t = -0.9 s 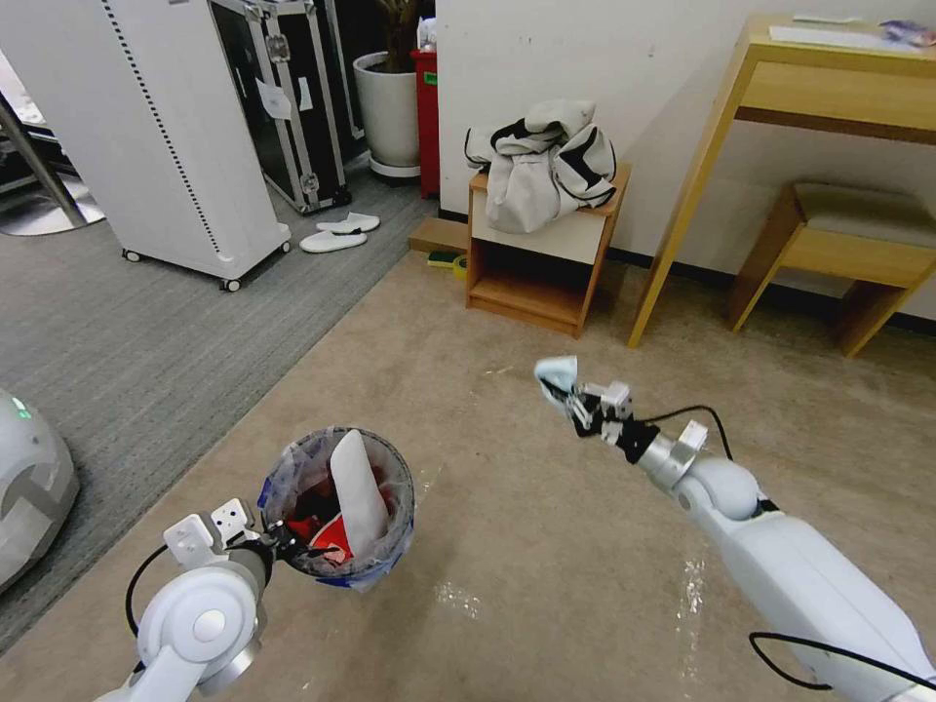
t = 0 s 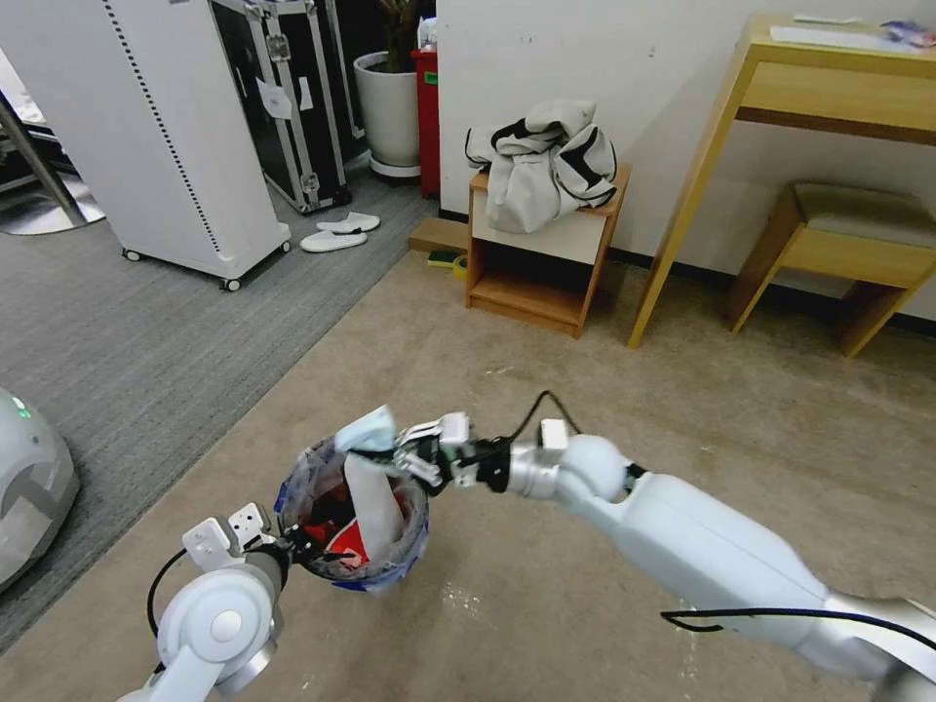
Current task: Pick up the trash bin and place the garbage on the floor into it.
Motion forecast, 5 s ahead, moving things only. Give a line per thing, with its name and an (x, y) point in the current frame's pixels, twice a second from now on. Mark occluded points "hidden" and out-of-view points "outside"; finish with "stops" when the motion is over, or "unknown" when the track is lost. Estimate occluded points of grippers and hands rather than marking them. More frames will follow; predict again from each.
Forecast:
light blue face mask: (367, 434) (291, 487) (290, 493) (317, 476) (321, 488) (326, 505) (354, 526) (370, 534) (378, 532) (386, 530) (392, 531)
robot's left gripper: (296, 534) (297, 534) (290, 535) (291, 537) (292, 535) (293, 535) (292, 534) (293, 535) (292, 537) (299, 535) (320, 530)
robot's right gripper: (368, 447) (296, 497) (295, 502) (324, 484) (325, 497) (326, 503) (335, 499) (336, 494) (400, 367) (554, 326) (639, 386)

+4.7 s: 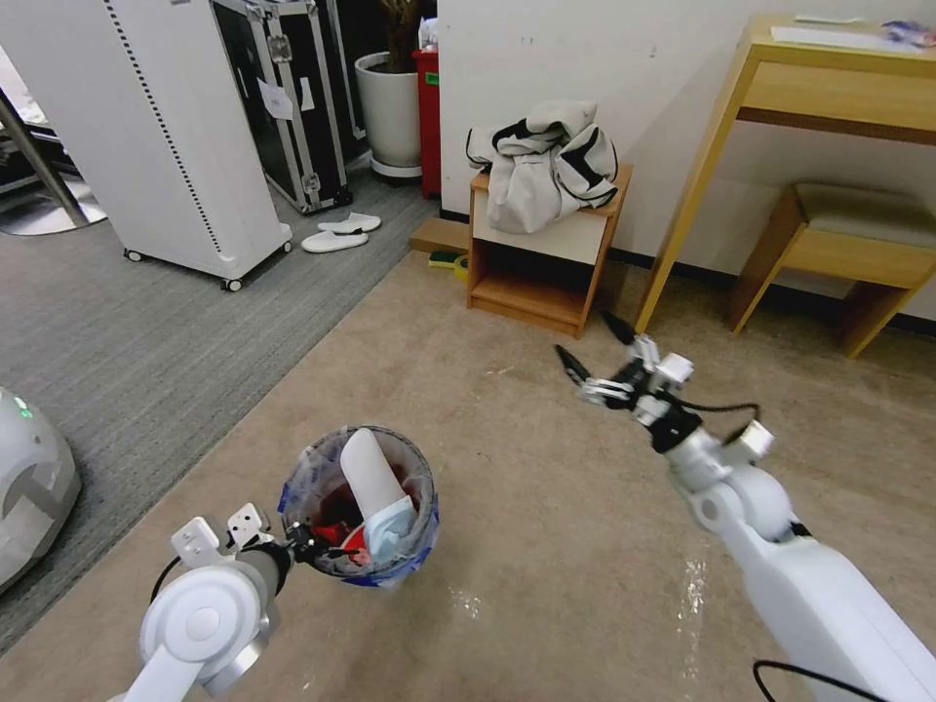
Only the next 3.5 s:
red trash bin with plastic liner: (360, 506) (366, 510) (372, 515) (379, 519) stops
light blue face mask: (389, 529) (394, 533) (399, 536) (404, 540) stops
robot's left gripper: (306, 534) (323, 533) (326, 540) (326, 543) (329, 545) (320, 535) (304, 539) (287, 503)
robot's right gripper: (598, 340) (644, 407) (638, 421) (633, 429) (628, 436) (627, 440) (626, 438) (635, 435)

